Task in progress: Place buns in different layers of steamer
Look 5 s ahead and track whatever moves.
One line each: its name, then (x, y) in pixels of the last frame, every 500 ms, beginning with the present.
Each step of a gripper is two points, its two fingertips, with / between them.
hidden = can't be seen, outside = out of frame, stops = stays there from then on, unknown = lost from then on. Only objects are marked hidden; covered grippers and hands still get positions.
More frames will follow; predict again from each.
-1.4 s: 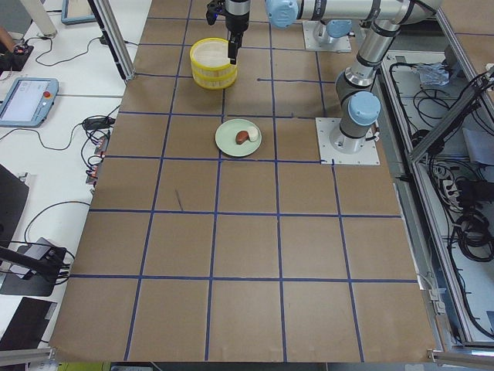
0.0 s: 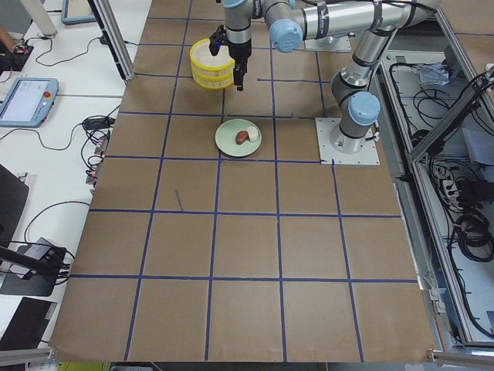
white bun: (252, 134) (252, 134) (252, 134) (252, 134) (252, 134) (242, 113) (232, 92) (225, 60) (224, 60) (225, 66) hidden
brown bun: (242, 137) (241, 137) (241, 137) (241, 138) (241, 138) (233, 136) (225, 134) stops
yellow steamer layer with white liner: (213, 57) (213, 57) (213, 57) (213, 57) (213, 53) (214, 30) (214, 7) (217, 1) (215, 3) (213, 8) (211, 29)
right gripper: (240, 90)/(237, 84) (245, 108)/(242, 101) (249, 125)/(246, 118) (253, 140)/(250, 132) (254, 139)/(251, 133) (244, 116)/(241, 111) (235, 93)/(232, 89) (225, 61)/(225, 56) (217, 67)/(217, 62) (212, 82)/(212, 76) (217, 110)/(217, 102)

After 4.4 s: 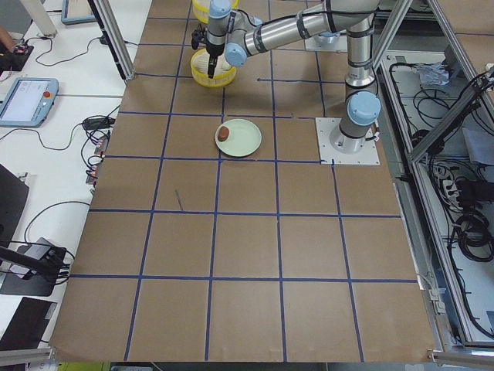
brown bun: (223, 134) (223, 134) (223, 134) (221, 130) (219, 124) (216, 116) (210, 90) (206, 66) (208, 56) (207, 55) (204, 58)
yellow steamer layer with white liner: (214, 5) (211, 26) (208, 46) (208, 52) (210, 53) stops
right gripper: (211, 78)/(211, 73) (216, 106)/(216, 99) (222, 134)/(222, 125) (222, 137)/(222, 128) (220, 129)/(220, 122) (217, 119)/(217, 114) (212, 93)/(212, 87) (207, 70)/(208, 63) (209, 59)/(211, 52) (213, 60)/(213, 53) (217, 65)/(216, 59)
left gripper: outside outside (212, 39)/(211, 36) (213, 40)/(212, 36) (214, 40)/(214, 37) (215, 40)/(214, 36) (214, 34)/(213, 30) (213, 29)/(212, 24) outside outside outside

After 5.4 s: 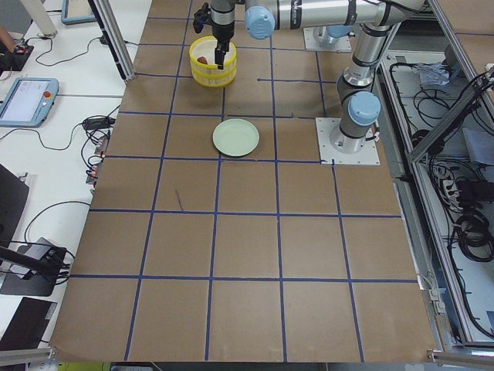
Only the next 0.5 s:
right gripper: (221, 70)/(218, 63) (233, 63)/(230, 56)

